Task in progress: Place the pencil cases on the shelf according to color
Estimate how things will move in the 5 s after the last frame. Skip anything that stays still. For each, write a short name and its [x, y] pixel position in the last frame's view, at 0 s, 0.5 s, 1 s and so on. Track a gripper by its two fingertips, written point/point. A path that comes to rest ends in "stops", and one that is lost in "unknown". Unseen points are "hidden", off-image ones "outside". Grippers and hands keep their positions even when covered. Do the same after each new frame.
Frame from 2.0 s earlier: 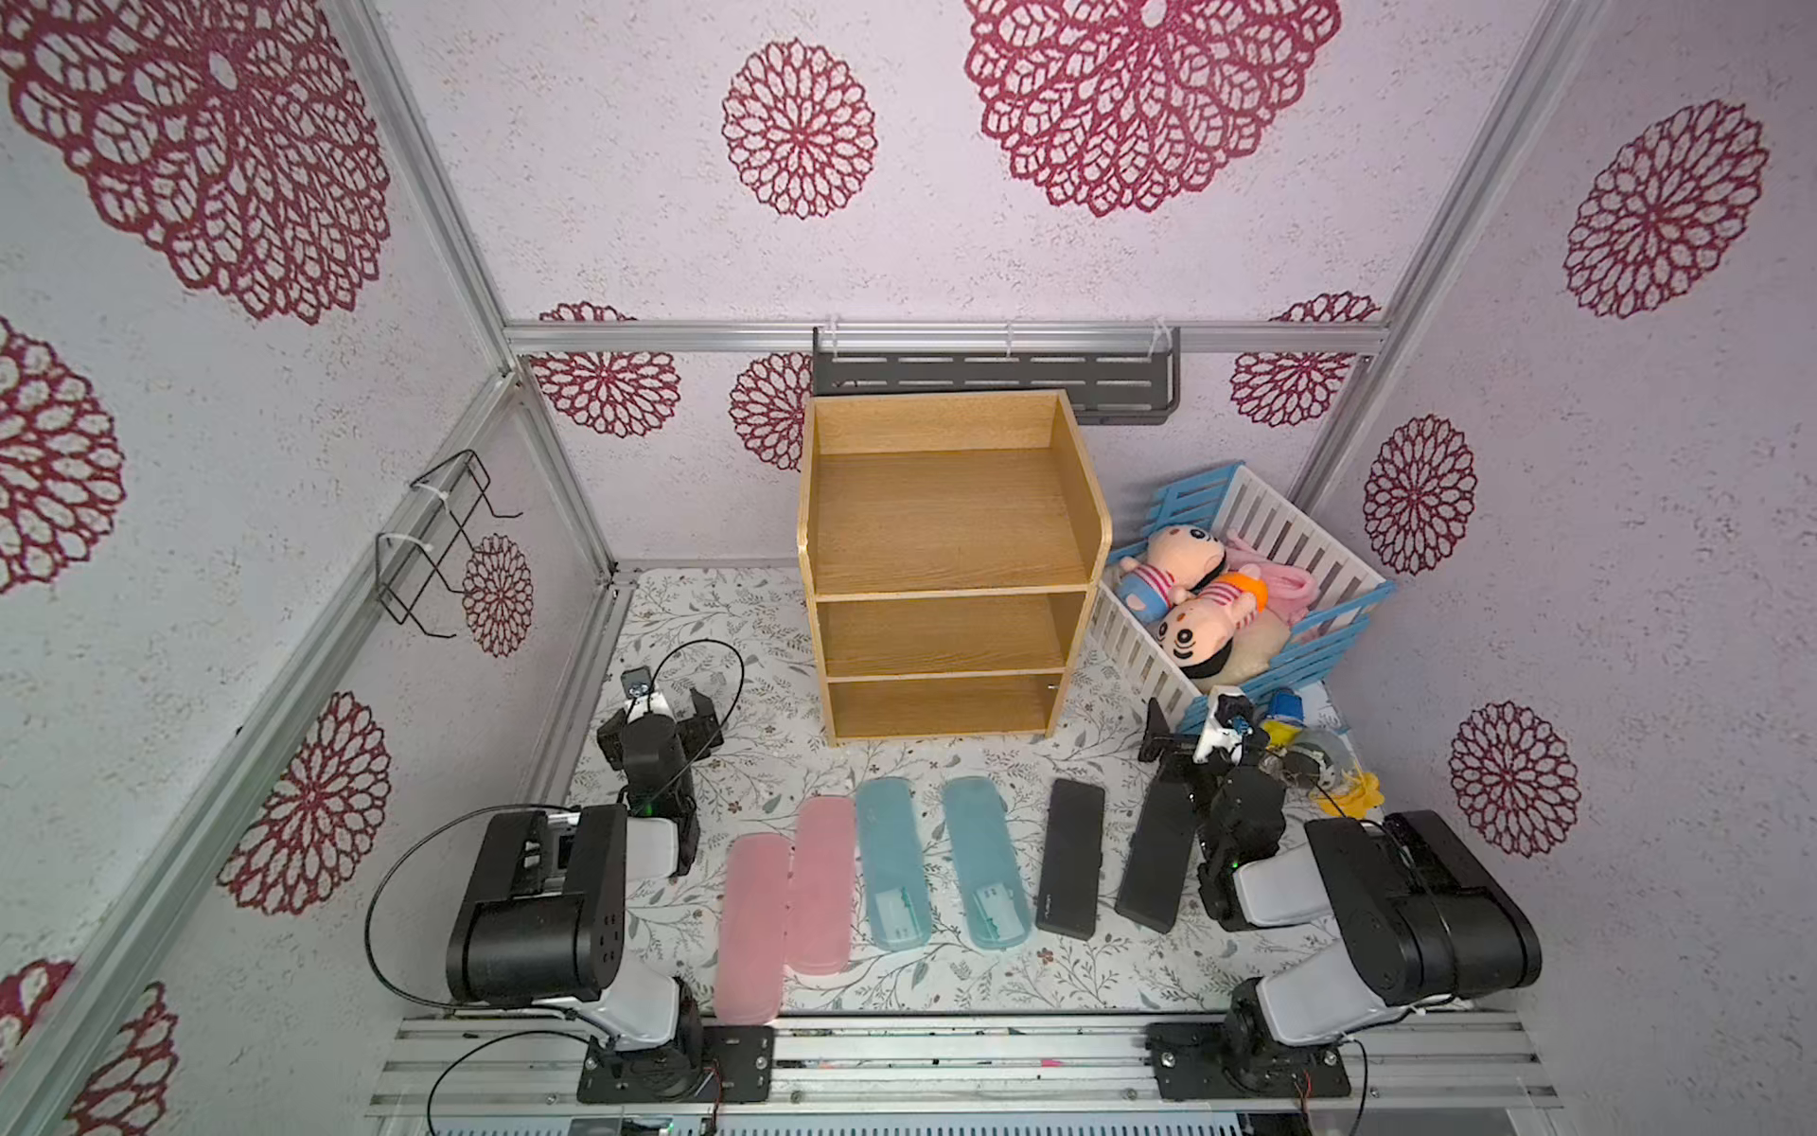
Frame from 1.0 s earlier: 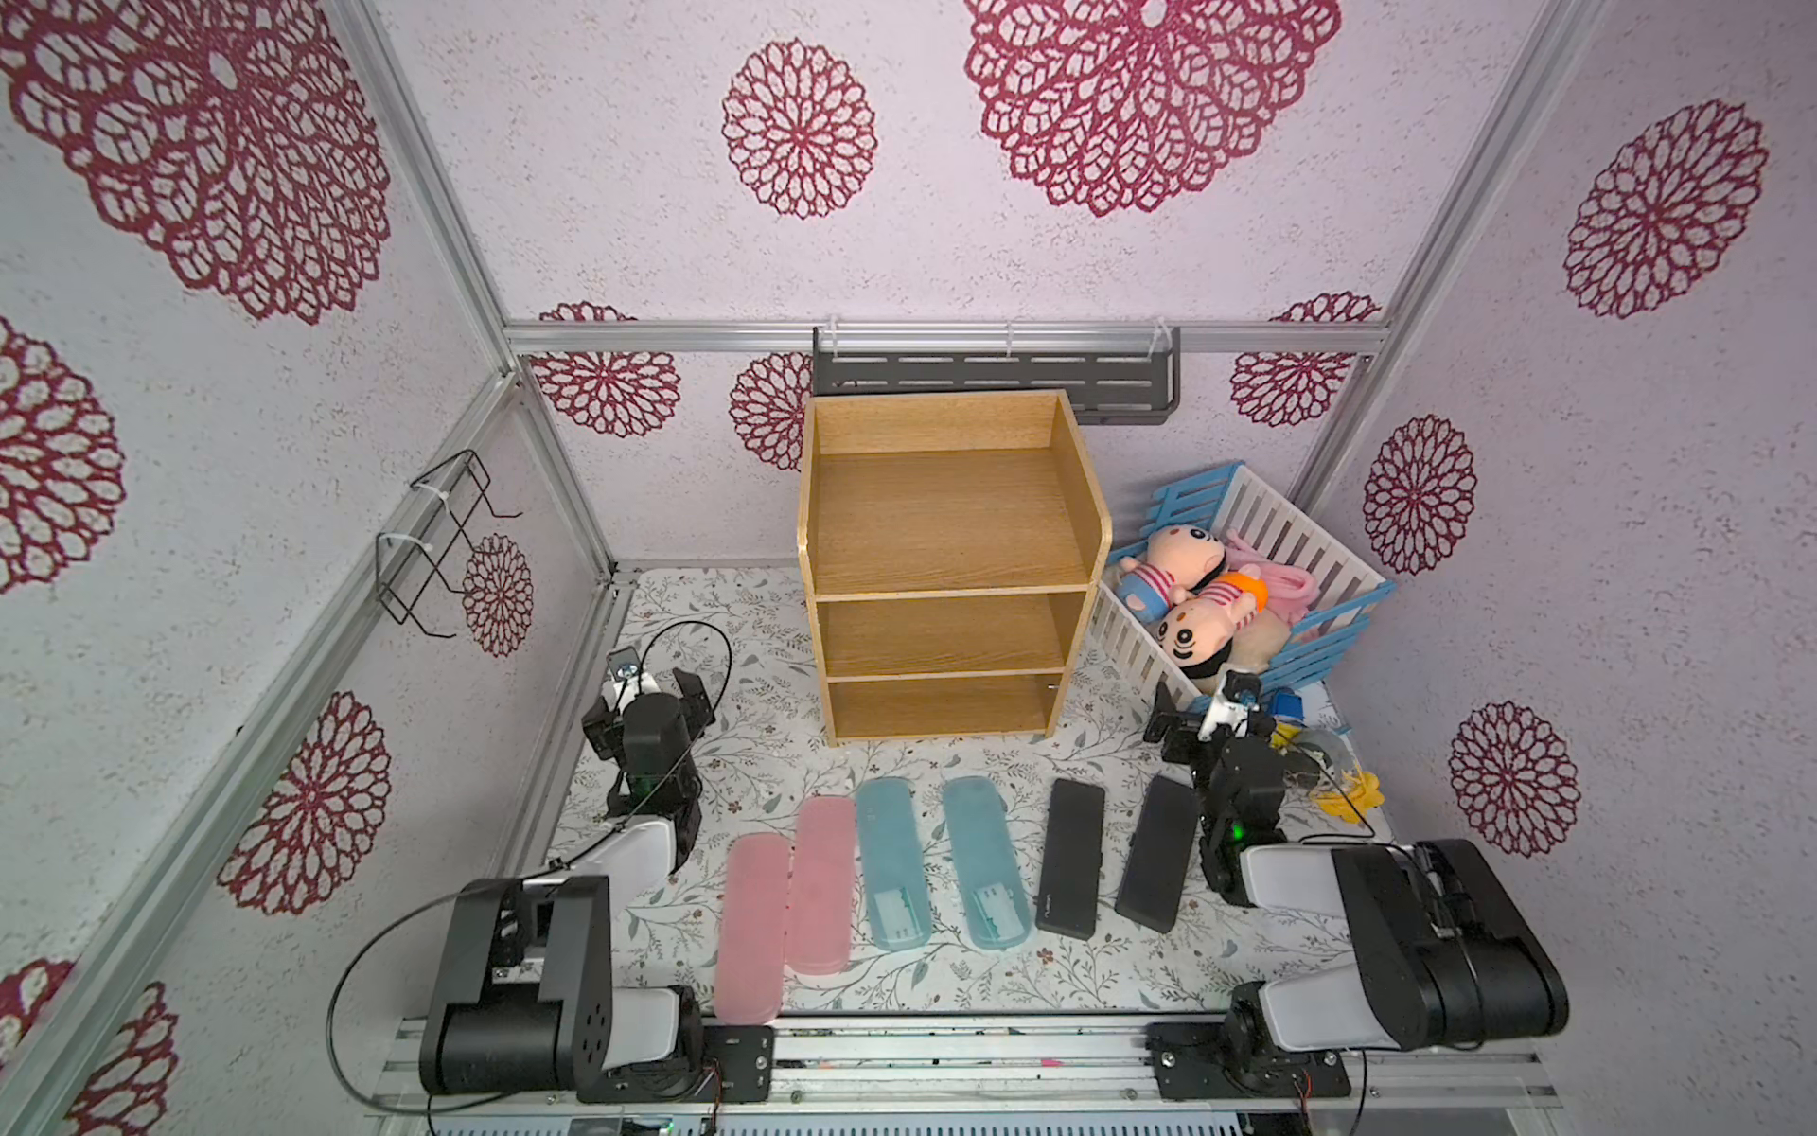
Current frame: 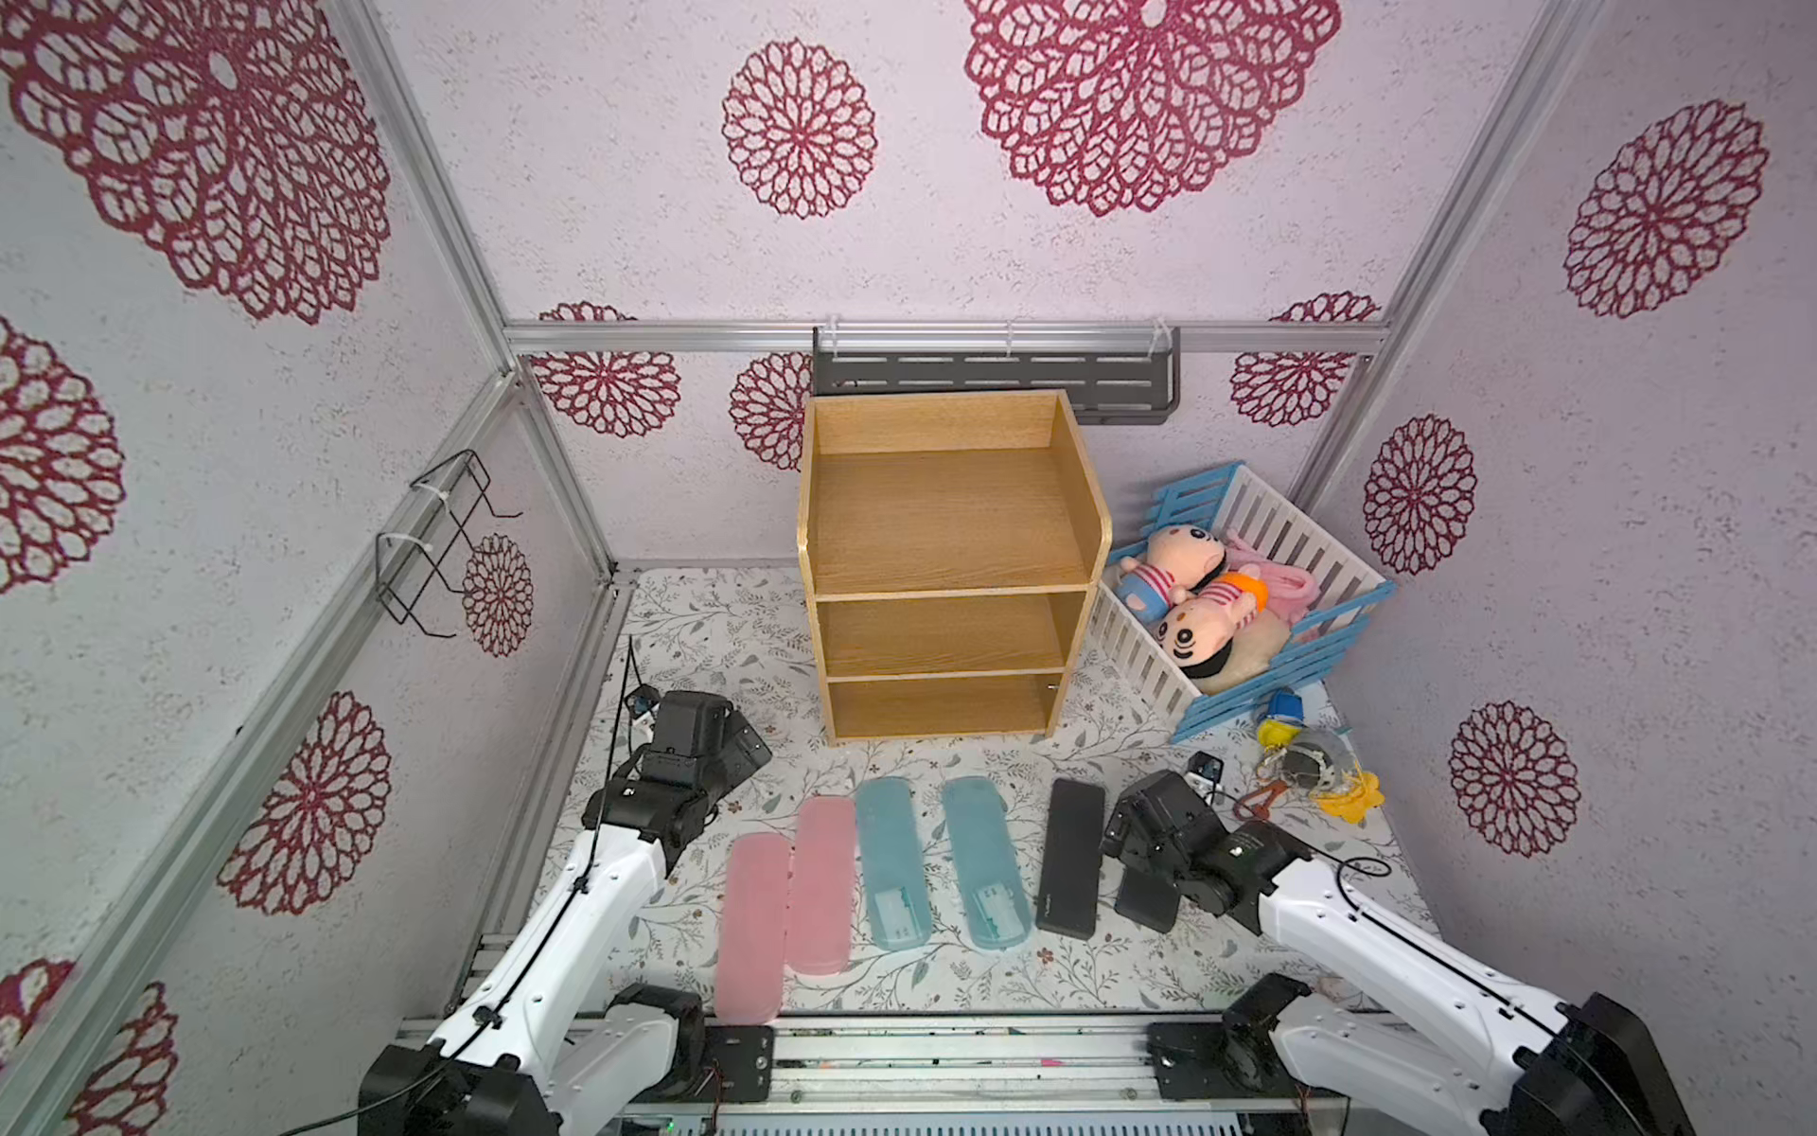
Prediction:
black pencil case: [1158, 849] [1158, 849] [1156, 852] [1123, 837] [1068, 811] [1004, 736] [1029, 550] [1017, 500] [1006, 504] [1002, 528] [1002, 528]
robot's left gripper: [689, 782]/[749, 735] [716, 772]/[774, 728] [725, 770]/[783, 726] [729, 765]/[785, 720] [721, 762]/[778, 715] [698, 726]/[760, 680] [701, 648]/[771, 611] [725, 674]/[792, 641] [712, 707]/[780, 672] [699, 743]/[769, 708] [715, 773]/[781, 738]
robot's right gripper: [1117, 826]/[1187, 858] [1122, 861]/[1196, 898] [1120, 875]/[1184, 906] [1118, 871]/[1171, 897] [1048, 857]/[1101, 863] [985, 818]/[1038, 797] [997, 609]/[1061, 600] [995, 544]/[1055, 540] [977, 526]/[1047, 523] [980, 512]/[1051, 506] [1050, 698]/[1116, 692]

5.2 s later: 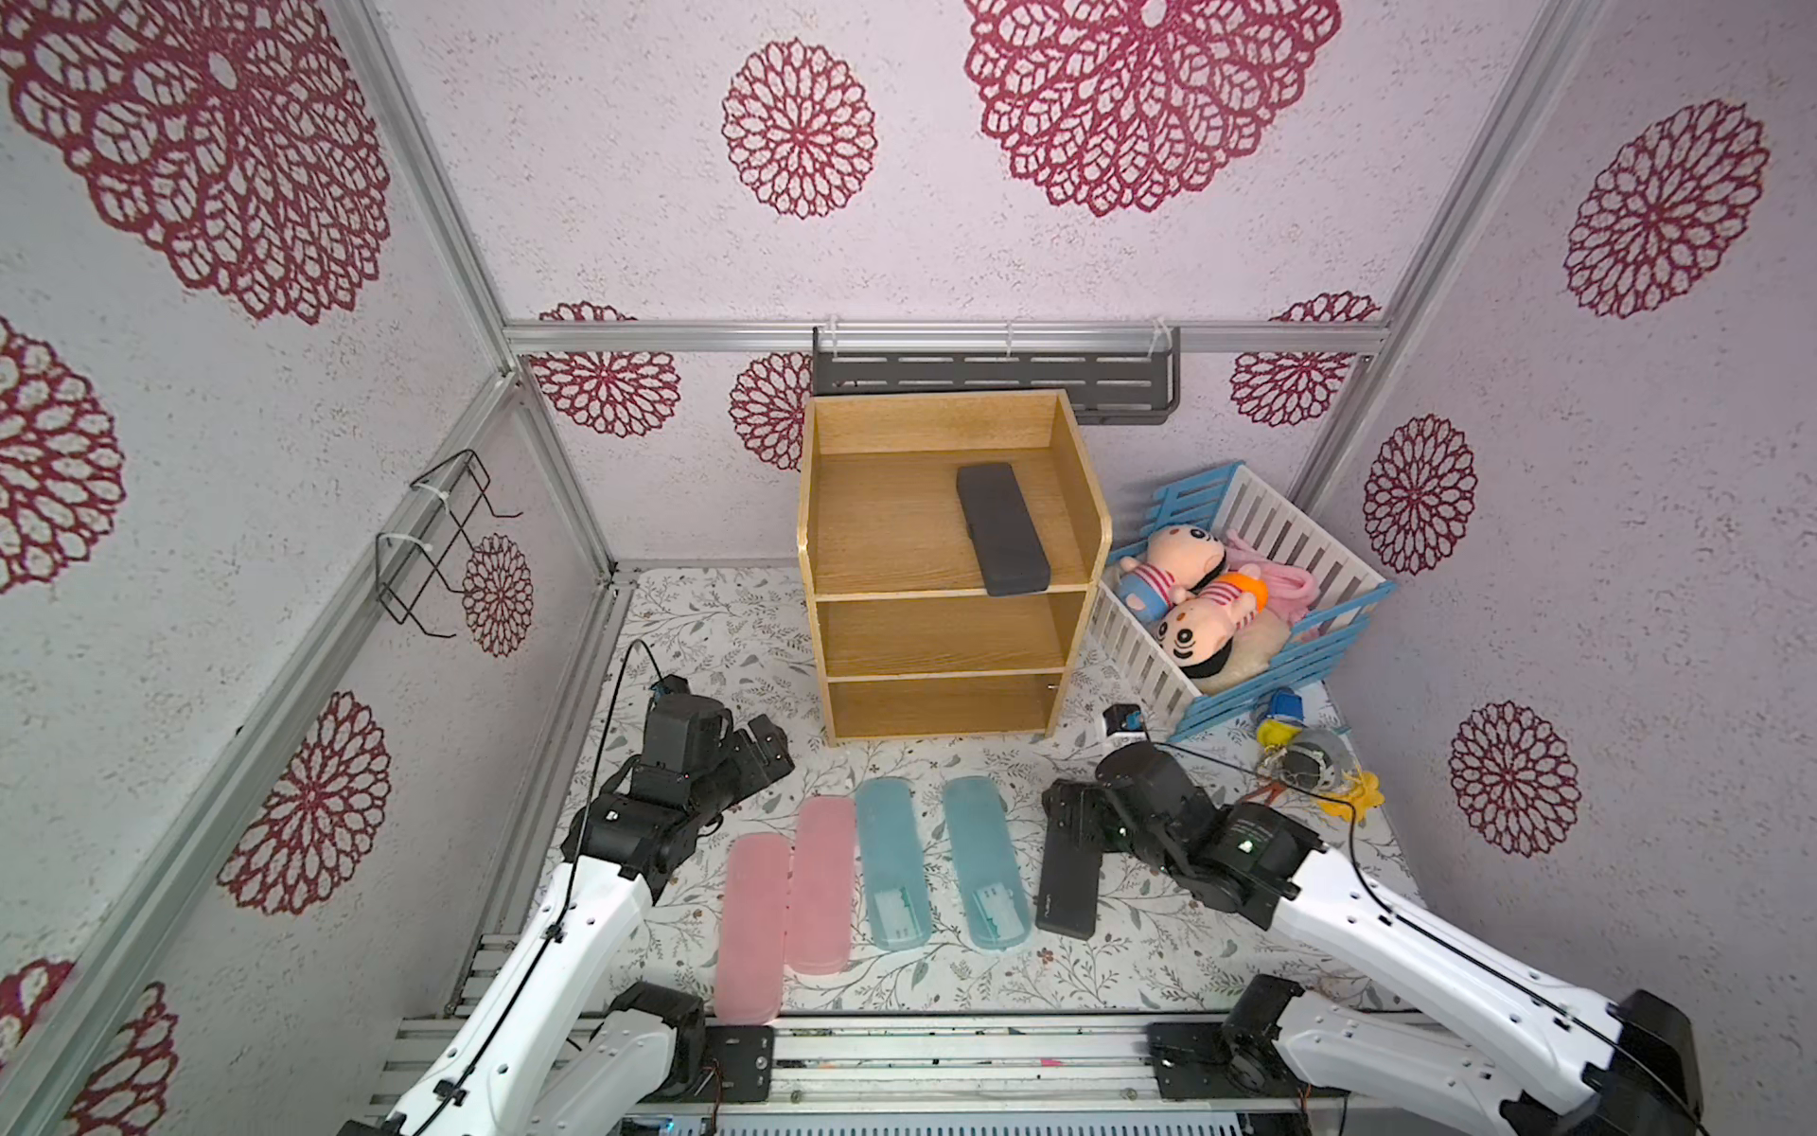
black pencil case: [1070, 858] [1070, 858] [1074, 858] [1076, 858] [1074, 860] [1059, 826] [987, 815] [921, 787] [894, 673] [872, 516] [856, 495]
robot's left gripper: [720, 772]/[784, 736] [735, 768]/[797, 731] [742, 767]/[804, 731] [743, 769]/[805, 732] [741, 769]/[803, 732] [733, 764]/[795, 725] [741, 752]/[800, 712] [735, 742]/[797, 702] [706, 680]/[774, 642] [704, 679]/[773, 639] [717, 717]/[783, 678]
robot's right gripper: [1043, 799]/[1111, 797] [1036, 882]/[1108, 880] [1046, 895]/[1120, 894] [1038, 901]/[1111, 902] [1048, 901]/[1104, 904] [1036, 879]/[1089, 881] [972, 891]/[1022, 869] [920, 878]/[965, 839] [863, 770]/[920, 732] [855, 576]/[920, 566] [822, 545]/[894, 538]

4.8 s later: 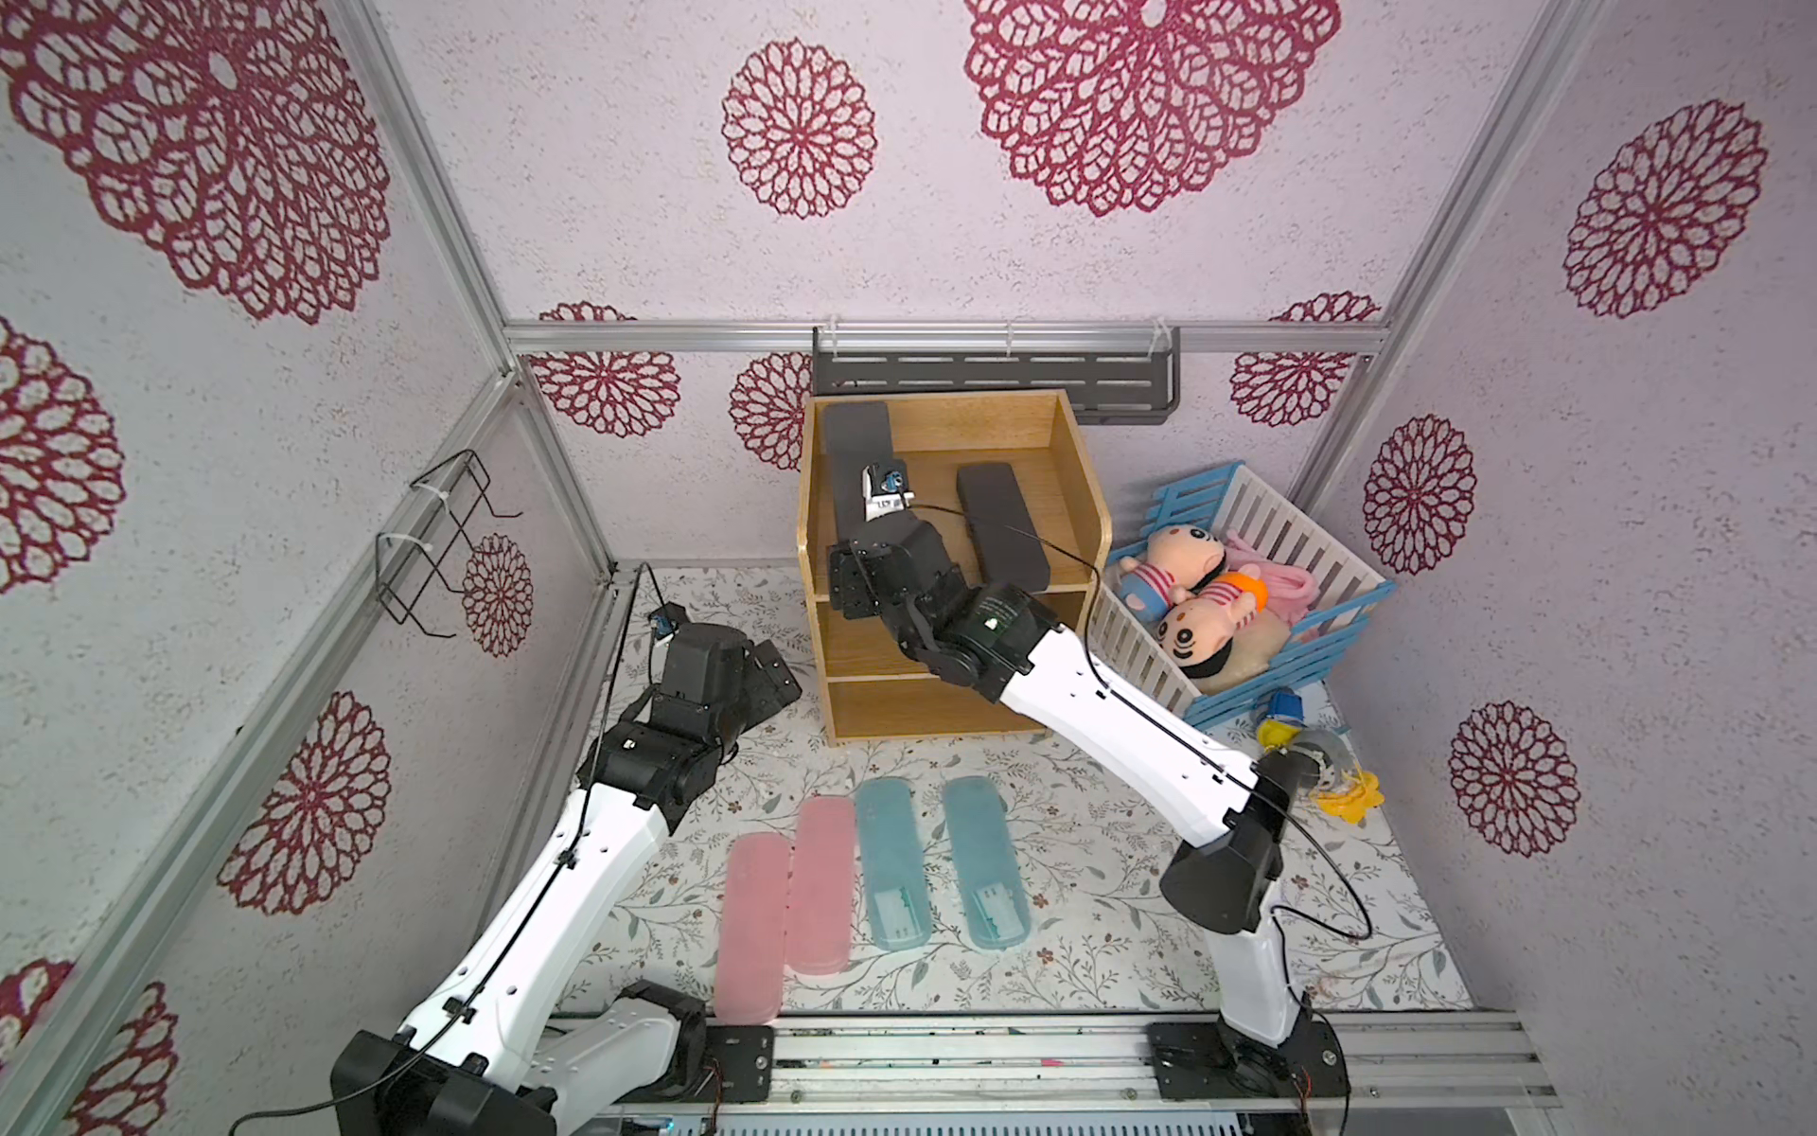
black pencil case: [860, 477] [849, 531] stops
blue pencil case: [985, 861] [985, 861] [985, 861] [985, 861] [985, 861] [985, 861] [985, 861] [984, 861] [974, 861] [984, 783] [982, 669]
robot's left gripper: [714, 700]/[780, 660] [712, 717]/[779, 678] [719, 723]/[788, 690] [711, 759]/[781, 729] stops
robot's right gripper: [838, 548]/[900, 540] [818, 550]/[897, 540] [877, 560]/[963, 537] [975, 767]/[1044, 741] [971, 860]/[1038, 840] [958, 871]/[1027, 851] [973, 870]/[1041, 850] [966, 926]/[1033, 899] [967, 924]/[1021, 906] [976, 867]/[1033, 851] [963, 720]/[1022, 711]

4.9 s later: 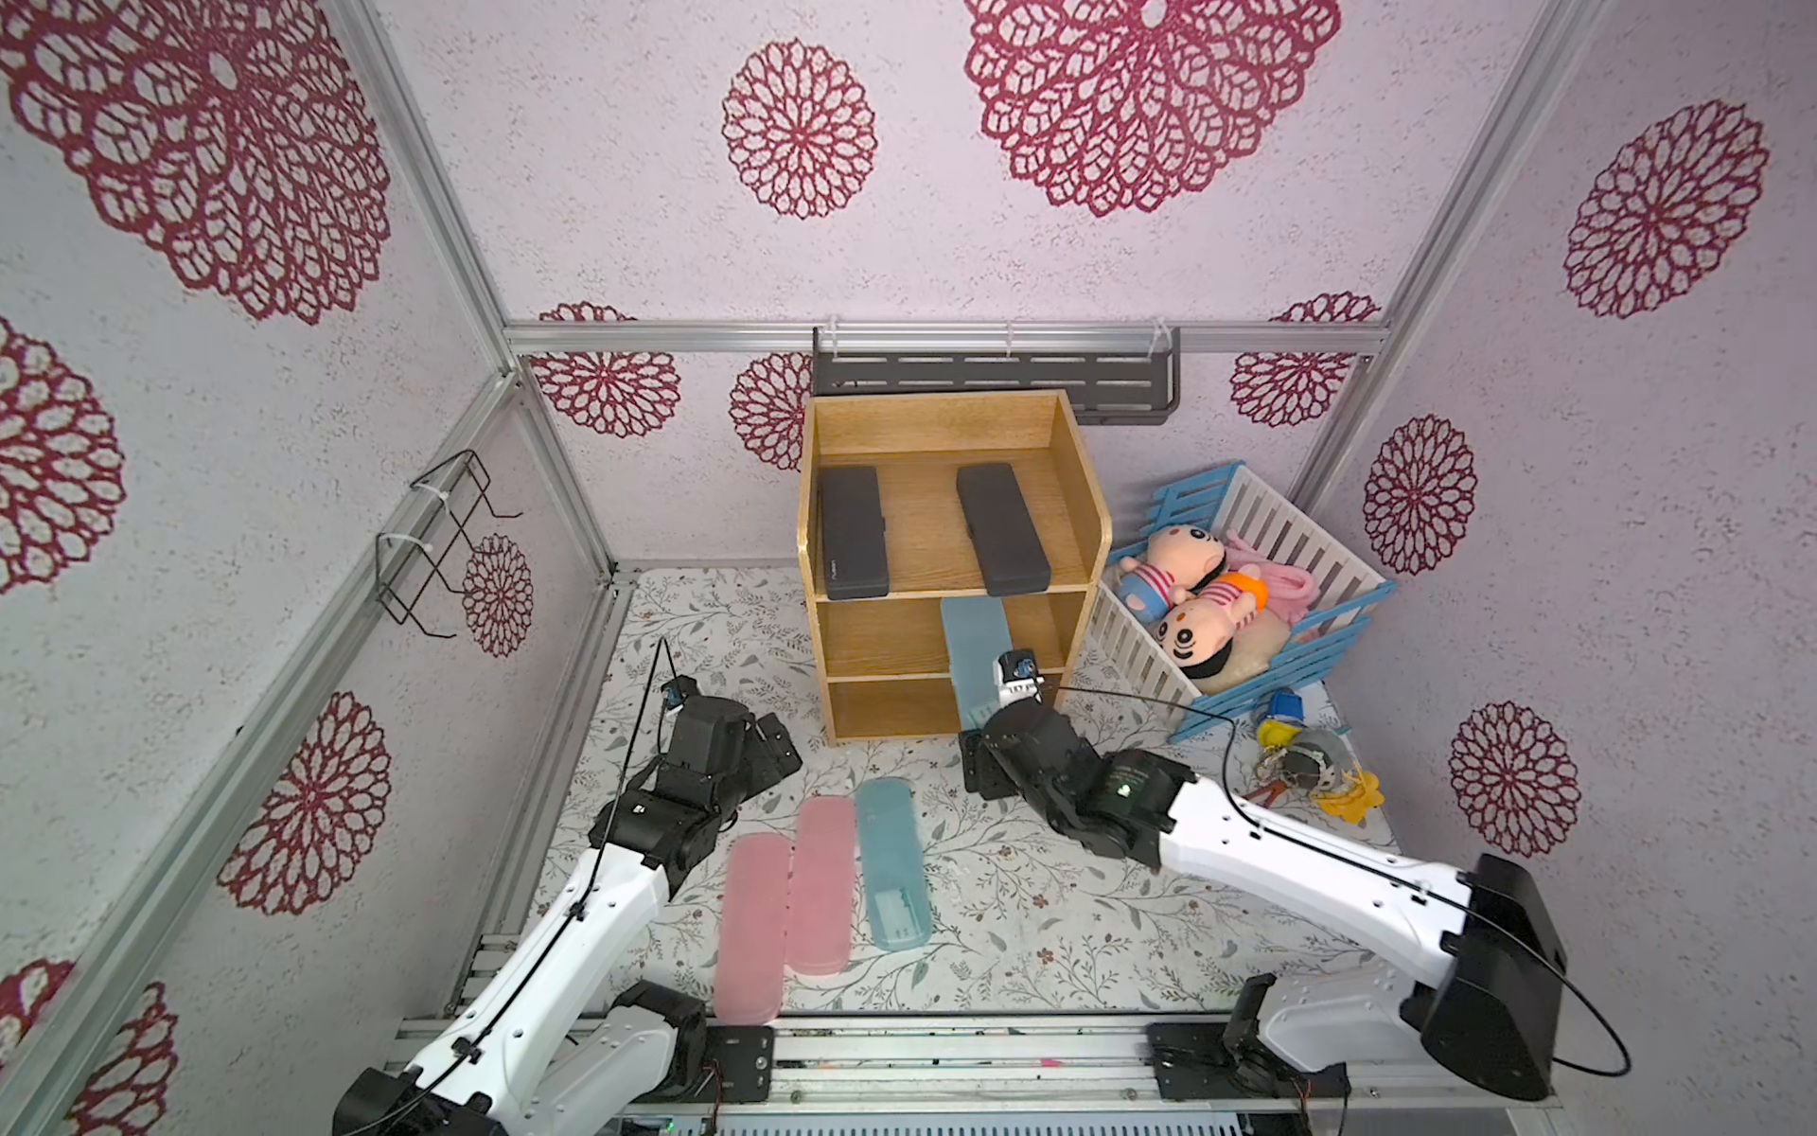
blue pencil case: [982, 676] [977, 622] [982, 636] [982, 636] [982, 608] stops
robot's left gripper: [721, 768]/[785, 732] [724, 769]/[789, 733] [723, 767]/[788, 732] [722, 765]/[788, 731] [723, 768]/[789, 733] [719, 772]/[784, 736] [725, 782]/[788, 744] [691, 796]/[756, 753] [692, 807]/[756, 763] stops
robot's right gripper: [965, 737]/[1024, 727] [956, 679]/[1024, 673] [976, 684]/[1043, 681] [991, 734]/[1020, 731] [976, 688]/[1017, 686] [940, 802]/[1006, 785] [893, 893]/[960, 866] [855, 885]/[925, 859] [876, 911]/[945, 883] [902, 925]/[968, 890] [908, 912]/[959, 886]

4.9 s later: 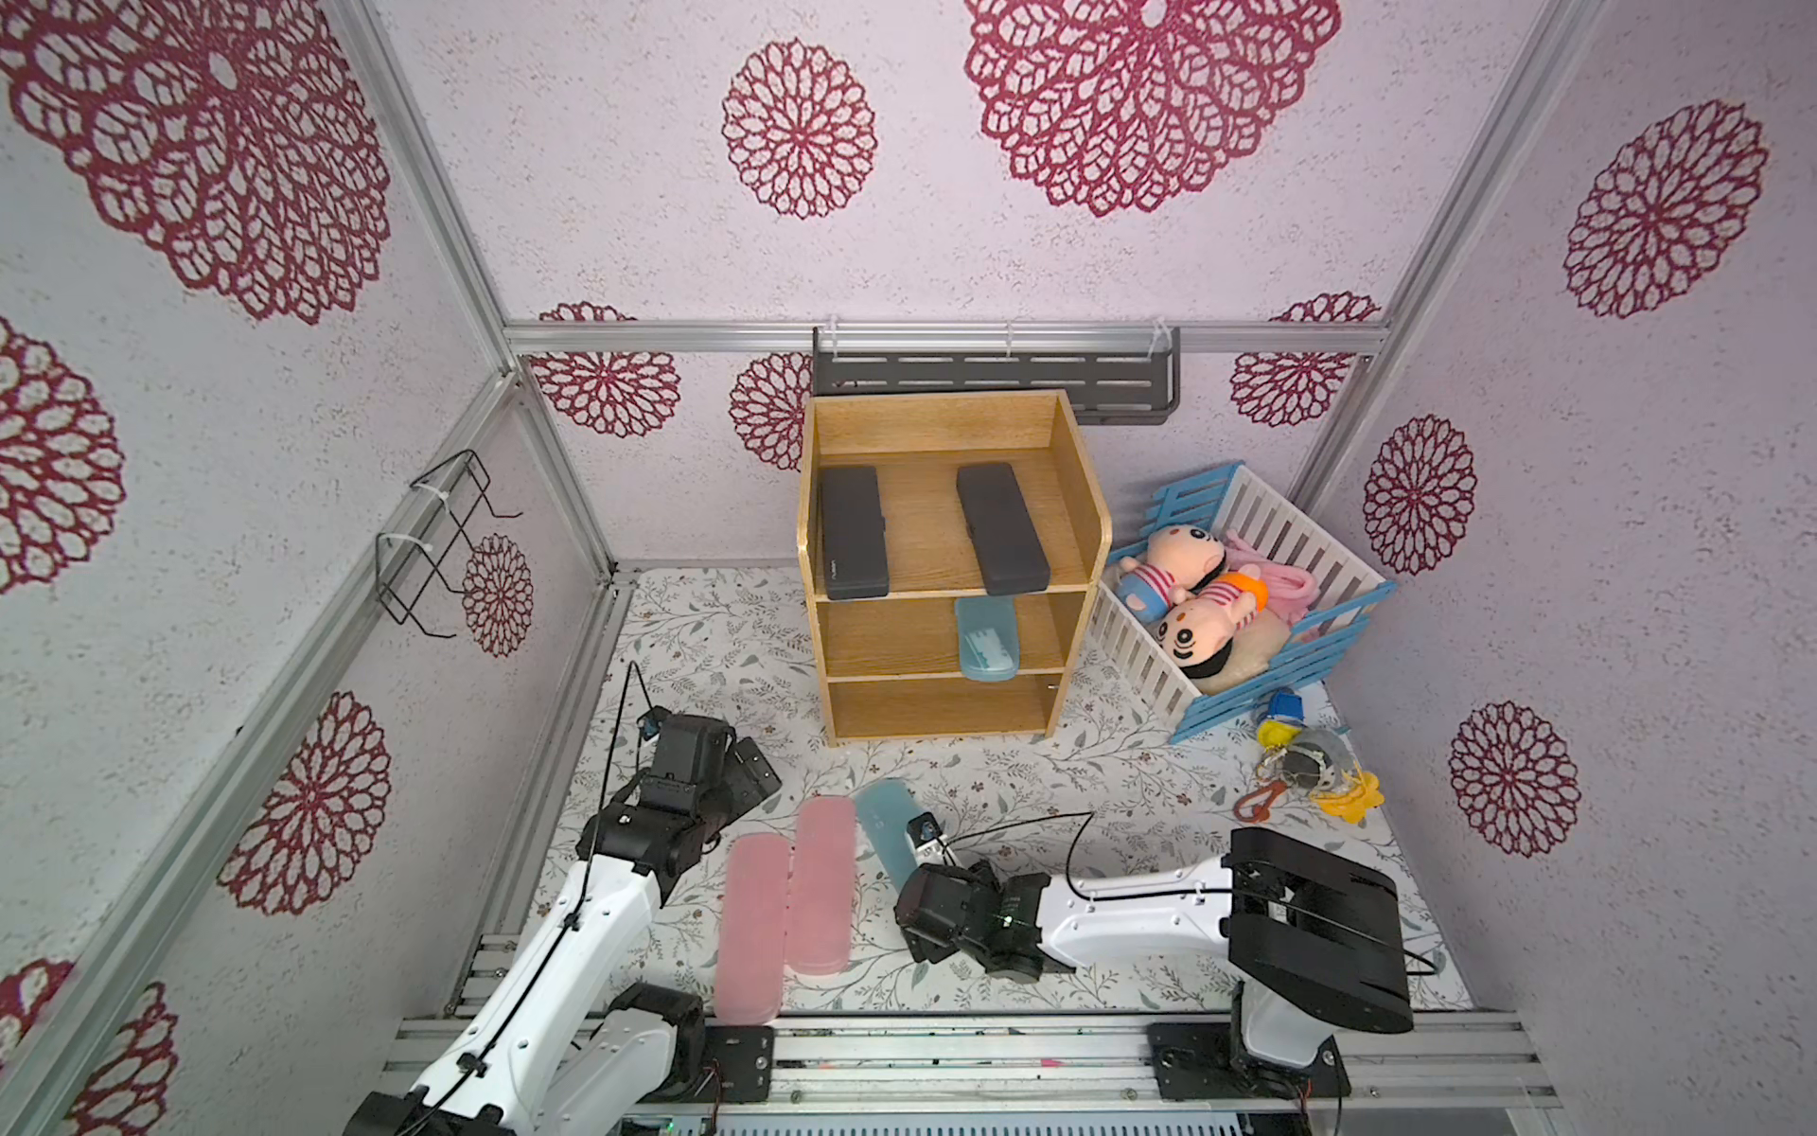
blue pencil case: [908, 858] [929, 836] [913, 757] [888, 656] [874, 628] [876, 640] [877, 642] [861, 615] stops
robot's left gripper: [701, 806]/[763, 762] [700, 803]/[761, 758] [703, 791]/[764, 746] [707, 789]/[767, 744] [715, 789]/[776, 748] [710, 785]/[773, 745] [708, 784]/[771, 744] [710, 800]/[773, 758] [708, 843]/[767, 796] [701, 854]/[759, 804] [691, 863]/[752, 812]
robot's right gripper: [906, 914]/[960, 885] [925, 895]/[979, 870] [914, 838]/[972, 816] [878, 707]/[936, 700] [848, 688]/[918, 681] [870, 710]/[942, 699] [885, 734]/[918, 727] [840, 703]/[886, 694] [834, 838]/[907, 817] [796, 892]/[868, 869] [806, 887]/[877, 869]

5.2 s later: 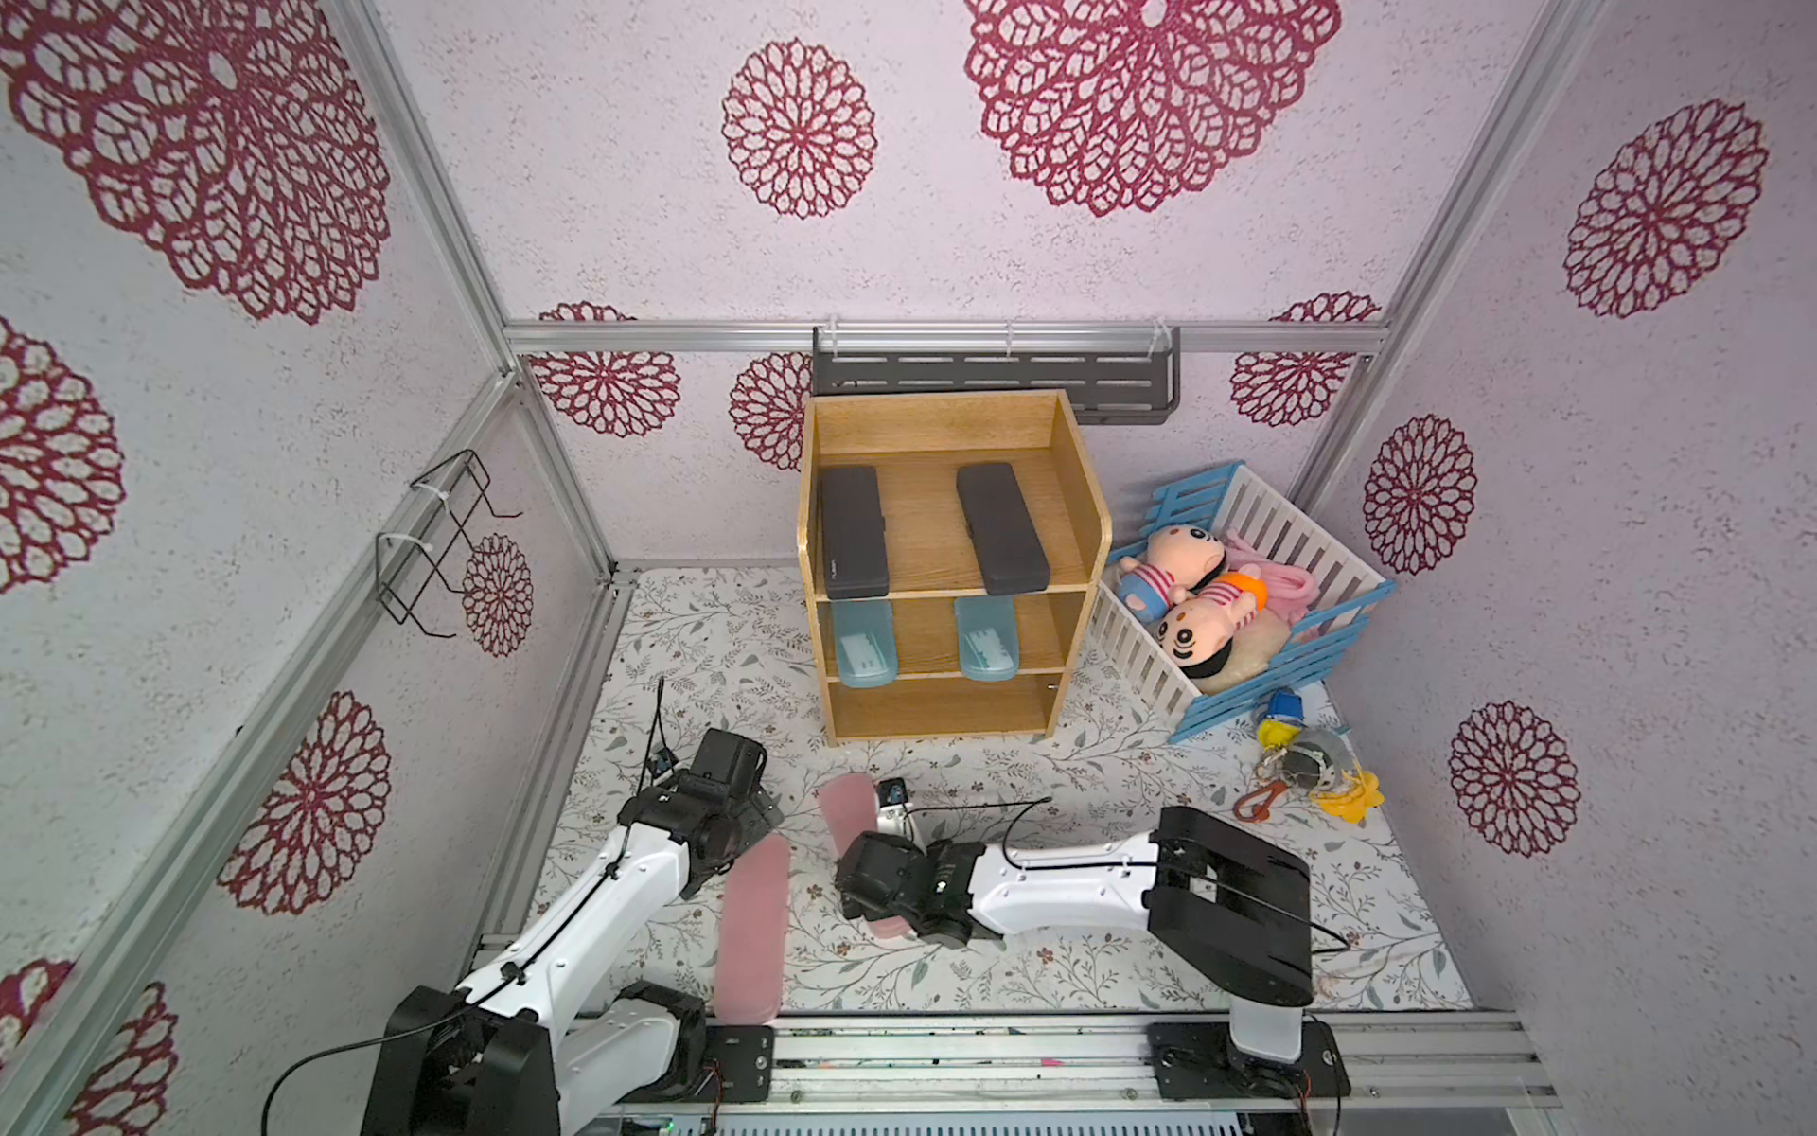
pink pencil case: [866, 855] [928, 835] [931, 835] [928, 838] [928, 838] [938, 838] [959, 817] [979, 764] [986, 747] stops
pink pencil case: [752, 926] [755, 926] [775, 906] [792, 892] stops
robot's left gripper: [698, 864]/[759, 814] [732, 896]/[797, 853] [750, 862]/[815, 823] [759, 848]/[824, 809] [730, 831]/[799, 794] [718, 831]/[787, 792] [706, 827]/[774, 786] [704, 822]/[770, 778] [703, 823]/[768, 779] [700, 831]/[765, 786] [715, 862]/[778, 818]
robot's right gripper: [851, 872]/[921, 858] [925, 864]/[996, 850] [960, 861]/[1032, 850] [960, 862]/[1030, 841] [942, 889]/[997, 843] [936, 889]/[986, 848] [970, 868]/[1019, 839] [981, 798]/[1033, 786] [978, 780]/[1046, 773] [1017, 834]/[1051, 829] [986, 817]/[1021, 811]

